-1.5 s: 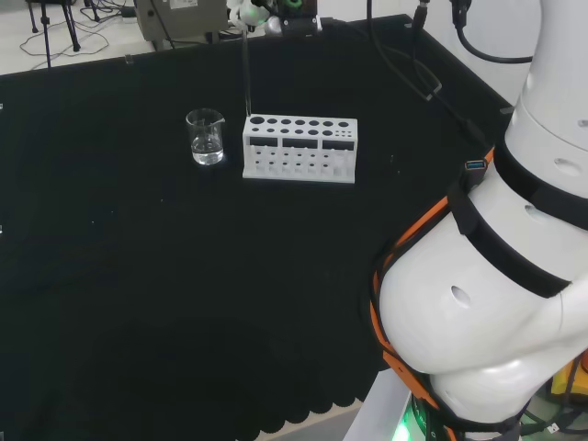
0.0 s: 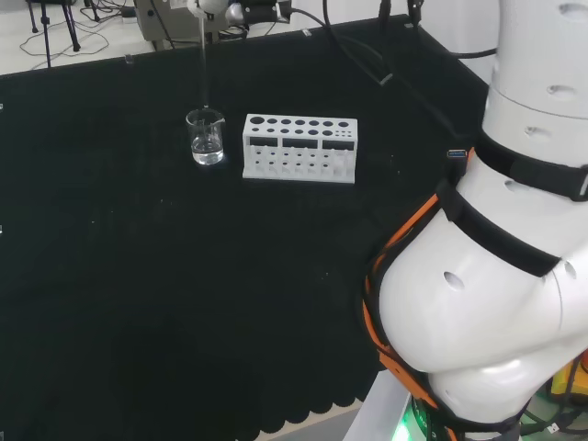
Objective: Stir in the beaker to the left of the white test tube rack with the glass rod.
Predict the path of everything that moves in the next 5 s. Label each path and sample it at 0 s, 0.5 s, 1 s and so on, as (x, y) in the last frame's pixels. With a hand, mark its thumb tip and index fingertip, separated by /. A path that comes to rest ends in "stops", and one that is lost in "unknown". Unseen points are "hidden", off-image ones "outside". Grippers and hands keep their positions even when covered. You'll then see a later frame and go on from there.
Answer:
clear glass rod: (203, 51) (196, 57) (199, 70) (206, 82) (215, 88) (202, 94) (193, 95) (203, 95) (211, 95) (206, 98) (204, 98)
black and white robot hand: (206, 8)/(197, 9) (199, 15)/(189, 16) (202, 29)/(193, 31) (209, 42)/(199, 44) (218, 49)/(209, 51) (205, 55)/(195, 57) (194, 56)/(184, 58) (205, 55)/(195, 57) (214, 56)/(205, 58) (210, 58)/(201, 60) (206, 59)/(196, 62)

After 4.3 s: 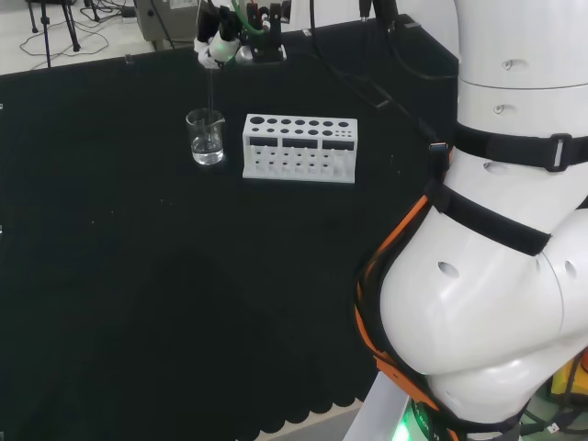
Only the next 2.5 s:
black and white robot hand: (215, 57)/(206, 59) (203, 60)/(193, 62) (211, 59)/(201, 61) (222, 59)/(213, 61) (215, 58)/(206, 59) (208, 57)/(199, 58)

